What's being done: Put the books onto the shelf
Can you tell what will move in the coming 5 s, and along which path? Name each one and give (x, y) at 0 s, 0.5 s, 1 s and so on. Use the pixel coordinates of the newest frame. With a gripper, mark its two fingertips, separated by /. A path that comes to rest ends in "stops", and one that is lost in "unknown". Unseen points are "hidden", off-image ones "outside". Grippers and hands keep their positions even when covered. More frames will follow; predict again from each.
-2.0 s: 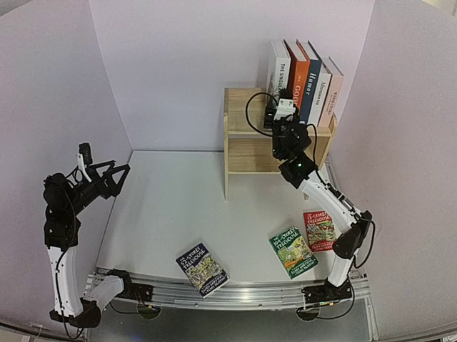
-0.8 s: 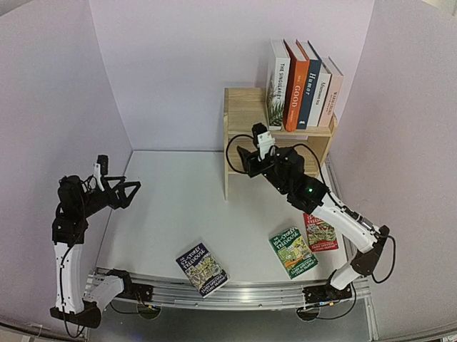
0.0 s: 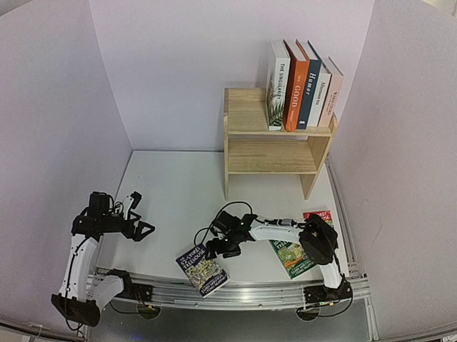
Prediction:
purple 52-Storey Treehouse book: (203, 269) (195, 269) (201, 252) (209, 247) (218, 242) (223, 238) (219, 234) (215, 230) (213, 233) (210, 237) (208, 240)
left gripper: (141, 217)/(155, 228) (144, 217)/(156, 228) (166, 227)/(174, 243) (175, 227)/(182, 241) (184, 226)/(190, 239) (191, 225)/(196, 238) (196, 222)/(197, 238) (200, 219)/(198, 237) (199, 224)/(196, 238) (196, 231)/(195, 240) (194, 236)/(193, 240)
right gripper: (205, 256)/(207, 259) (205, 259)/(206, 262) (204, 242)/(207, 245) (210, 236)/(213, 240) (217, 230)/(220, 234) (220, 224)/(223, 229) (216, 218)/(219, 223) (212, 212)/(215, 216) (214, 220)/(219, 226) (217, 231)/(224, 239) (217, 239)/(225, 249)

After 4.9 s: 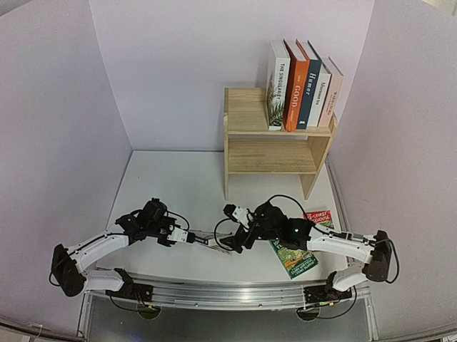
purple 52-Storey Treehouse book: (208, 240) (206, 238) (201, 233) (194, 225) (190, 222) (191, 221) (191, 219) (207, 205) (231, 185) (255, 164) (261, 161)
left gripper: (194, 237)/(193, 241) (192, 234)/(191, 239) (184, 222)/(187, 236) (177, 205)/(180, 231) (180, 207)/(179, 225) (180, 211)/(180, 223) (181, 215)/(181, 221) (176, 210)/(179, 220) (169, 201)/(176, 218) (161, 191)/(173, 217) (160, 190)/(173, 217)
right gripper: (219, 240)/(228, 249) (209, 237)/(213, 245) (207, 231)/(208, 238) (213, 221)/(212, 228) (210, 215)/(208, 226) (203, 215)/(202, 229) (197, 215)/(197, 233) (210, 203)/(210, 220) (232, 185)/(232, 198) (255, 167)/(254, 177) (259, 165)/(258, 175)

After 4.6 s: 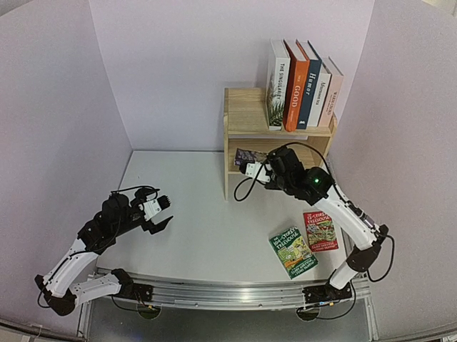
green 104-Storey Treehouse book: (293, 252) (293, 252) (293, 252) (293, 252) (293, 252) (293, 252) (293, 252) (293, 252) (292, 252) (272, 250) (227, 250)
left gripper: (160, 190)/(173, 217) (160, 190)/(173, 217) (160, 190)/(173, 217) (161, 191)/(174, 218) (162, 192)/(174, 219) (163, 193)/(175, 220) (163, 195)/(175, 221) (165, 198)/(177, 224) (164, 199)/(176, 226) (161, 198)/(174, 224) (173, 218)/(182, 238)
right gripper: (260, 163)/(258, 173) (259, 166)/(258, 175) (258, 168)/(258, 177) (258, 166)/(258, 177) (258, 164)/(258, 177) (258, 167)/(258, 181) (261, 190)/(262, 199) (274, 215)/(276, 221) (292, 234)/(297, 239) (278, 239)/(286, 242) (234, 236)/(239, 241)

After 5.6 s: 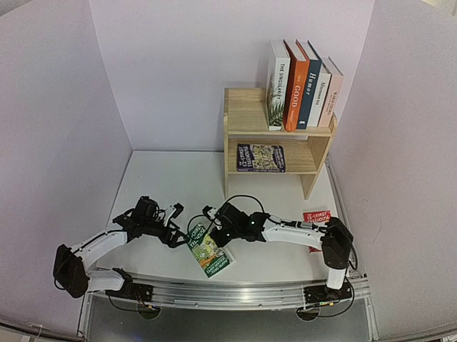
green 104-Storey Treehouse book: (210, 250) (214, 252) (216, 246) (215, 244) (212, 232) (210, 220) (209, 217) (210, 215) (222, 210) (252, 175) (266, 155)
left gripper: (179, 228)/(189, 240) (186, 234)/(194, 245) (191, 233)/(197, 243) (199, 236)/(202, 240) (198, 228)/(201, 232) (198, 221)/(200, 225) (197, 217)/(198, 221) (196, 212)/(195, 217) (183, 197)/(180, 202) (173, 192)/(174, 194) (172, 194)/(172, 196)
right gripper: (211, 234)/(214, 239) (212, 235)/(216, 240) (212, 232)/(216, 237) (213, 232)/(215, 237) (212, 228)/(209, 239) (211, 224)/(204, 239) (211, 220)/(206, 232) (211, 217)/(209, 225) (225, 212)/(223, 220) (252, 180)/(251, 189) (263, 158)/(261, 166)

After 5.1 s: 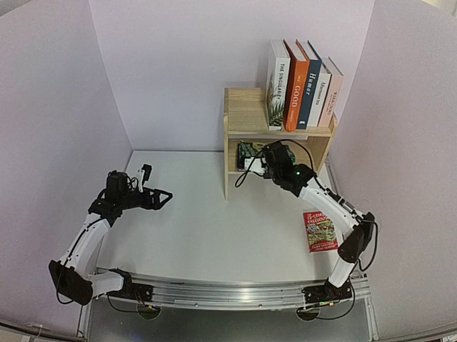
left gripper: (171, 194)/(172, 196) (171, 194)/(171, 197) (171, 196)/(172, 198) (171, 198)/(172, 200) (171, 199)/(172, 202) (171, 200)/(172, 202) (172, 201)/(172, 204) stops
right gripper: (263, 155)/(261, 163) (259, 157)/(258, 165) (259, 156)/(258, 164) (259, 155)/(258, 164) (258, 155)/(258, 163) (259, 154)/(258, 168) (258, 155)/(258, 177) (257, 155)/(258, 179) (256, 153)/(257, 177) (257, 152)/(257, 176) (257, 150)/(257, 173)

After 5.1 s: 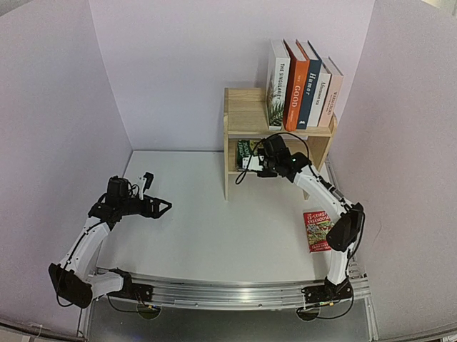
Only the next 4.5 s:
red 13-Storey Treehouse book: (321, 231) (321, 231) (321, 231) (321, 231) (321, 231) (317, 229) (297, 228) (255, 243) (220, 250) (205, 243)
left gripper: (171, 204)/(172, 206) (171, 204)/(172, 206) (171, 204)/(172, 206) (170, 203)/(170, 205) (170, 203)/(171, 205) (169, 205)/(170, 207) (169, 205)/(170, 208) (177, 217)/(178, 220) (185, 230)/(189, 237) (185, 230)/(191, 239)
right gripper: (257, 150)/(257, 173) (256, 151)/(256, 175) (255, 158)/(255, 180) (268, 193)/(266, 203) (312, 213)/(311, 221) (322, 217)/(323, 221) (309, 226)/(310, 230) (264, 235)/(267, 240) (225, 239)/(228, 245) (209, 235)/(213, 239)

